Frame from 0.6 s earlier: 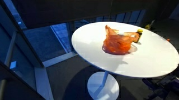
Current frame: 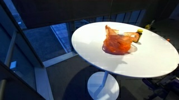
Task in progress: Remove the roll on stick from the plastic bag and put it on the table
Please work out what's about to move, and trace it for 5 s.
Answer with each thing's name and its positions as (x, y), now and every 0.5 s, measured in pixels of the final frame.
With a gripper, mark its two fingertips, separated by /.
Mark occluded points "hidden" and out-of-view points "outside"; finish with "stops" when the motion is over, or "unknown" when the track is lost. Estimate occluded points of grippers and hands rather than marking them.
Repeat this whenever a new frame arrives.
gripper: outside outside outside outside/(162, 2) (154, 5)/(140, 9) (146, 9)/(132, 11) (145, 10)/(131, 13) (139, 17)/(126, 19) (132, 23)/(121, 25) (129, 29)/(118, 30) (127, 33)/(117, 35)

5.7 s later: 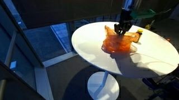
white roll-on stick: (118, 40) (120, 31) (124, 21) (130, 17) (133, 22) (134, 29) (133, 33) (133, 34) stops
gripper: (121, 37)/(118, 38) (122, 29)/(118, 30) (128, 16)/(124, 16) (134, 11)/(130, 11) (137, 18)/(132, 18) (137, 25)/(133, 25) (136, 29)/(132, 29) (135, 31)/(131, 31) (137, 28)/(128, 29) (140, 20)/(129, 22) (146, 9)/(135, 11)

